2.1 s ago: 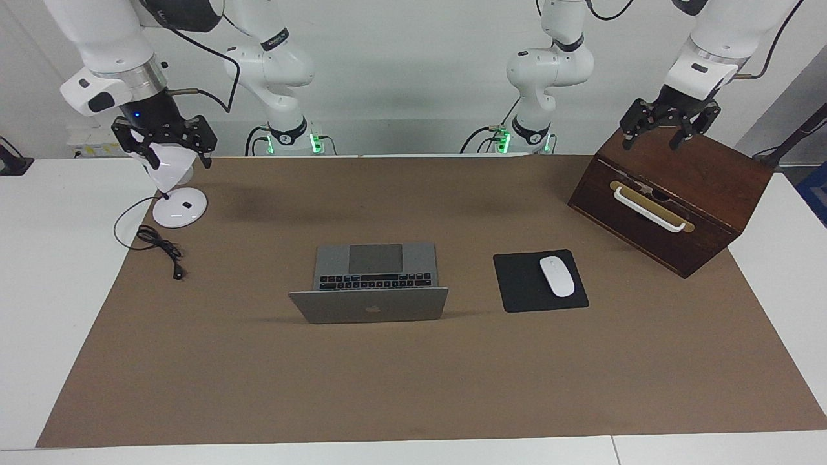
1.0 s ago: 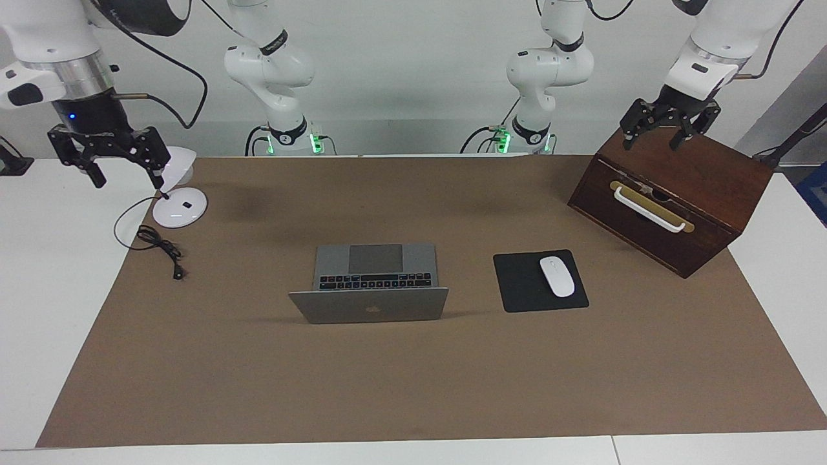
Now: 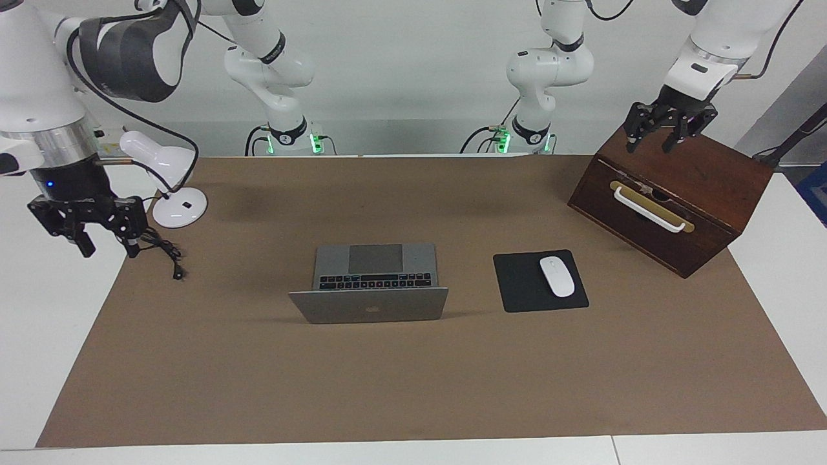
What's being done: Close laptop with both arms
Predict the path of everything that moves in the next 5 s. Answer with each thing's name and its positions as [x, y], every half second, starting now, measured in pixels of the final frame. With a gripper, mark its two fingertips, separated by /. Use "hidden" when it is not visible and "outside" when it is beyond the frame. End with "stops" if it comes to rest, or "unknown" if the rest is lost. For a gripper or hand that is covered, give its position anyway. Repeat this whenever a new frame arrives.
robot's left gripper: [640, 151]/[656, 150] [651, 154]/[652, 154] [644, 170]/[645, 170] [598, 185]/[598, 185] [548, 196]/[549, 196] [493, 201]/[493, 201] [459, 217]/[459, 217] [445, 239]/[446, 239] [438, 249]/[438, 249] [436, 257]/[436, 258] [431, 261]/[432, 261]
robot's right gripper: [100, 257]/[120, 257] [106, 279]/[106, 279] [129, 322]/[130, 321] [197, 353]/[198, 353] [267, 359]/[267, 359] [319, 353]/[320, 353] [328, 346]/[328, 346] [332, 333]/[333, 333] [335, 305]/[335, 305] [336, 285]/[336, 285] [345, 272]/[345, 272]

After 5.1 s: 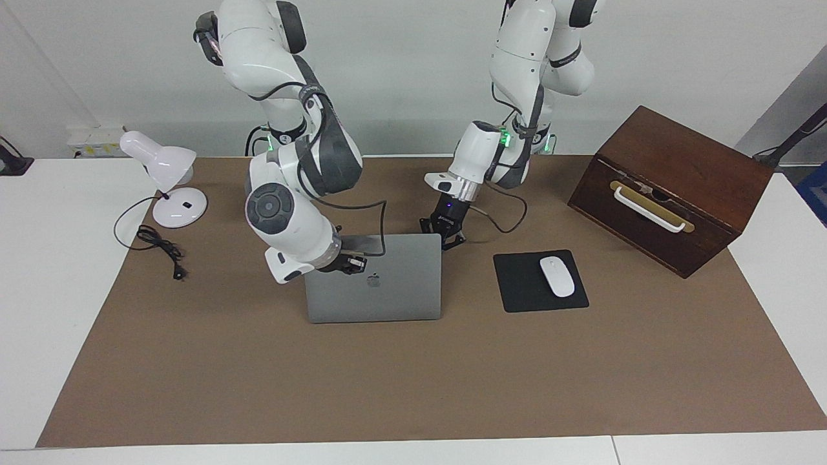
robot's left gripper: [430, 261]/[431, 261] [428, 259]/[428, 259] [428, 258]/[428, 258] [429, 257]/[429, 257] [430, 256]/[430, 256] [430, 255]/[431, 256] [430, 255]/[431, 256] [430, 255]/[431, 256] [436, 253]/[437, 253] [461, 227]/[461, 228] [512, 175]/[512, 175]
robot's right gripper: [348, 272]/[348, 272] [353, 275]/[353, 275] [355, 278]/[355, 278] [356, 281]/[356, 281] [358, 283]/[358, 284] [359, 283]/[359, 283] [350, 273]/[350, 273] [304, 259]/[304, 259] [223, 248]/[223, 248] [162, 207]/[199, 207] [126, 178]/[174, 181]

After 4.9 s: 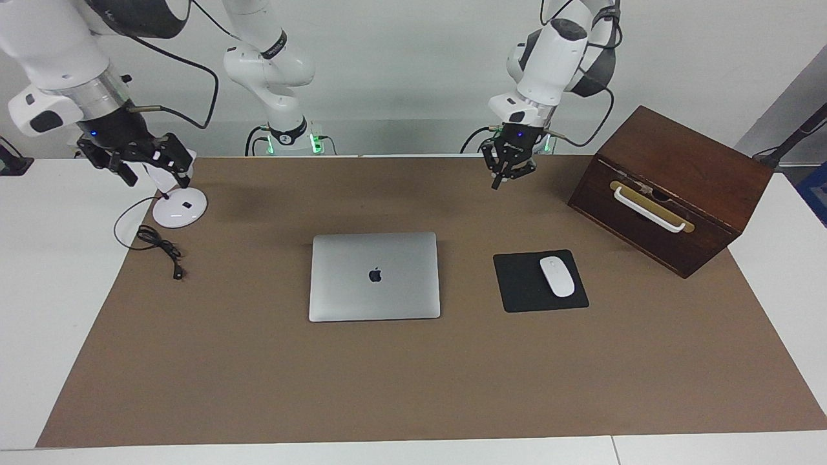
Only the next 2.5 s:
robot's left gripper: [495, 188]/[495, 188] [552, 158]/[572, 163] [590, 145]/[628, 150] [602, 141]/[641, 144] [639, 140]/[680, 139] [643, 156]/[686, 156]
robot's right gripper: [135, 183]/[184, 185] [137, 162]/[183, 167] [172, 160]/[220, 161] [173, 167]/[221, 168] [170, 166]/[217, 167] [167, 165]/[213, 167]

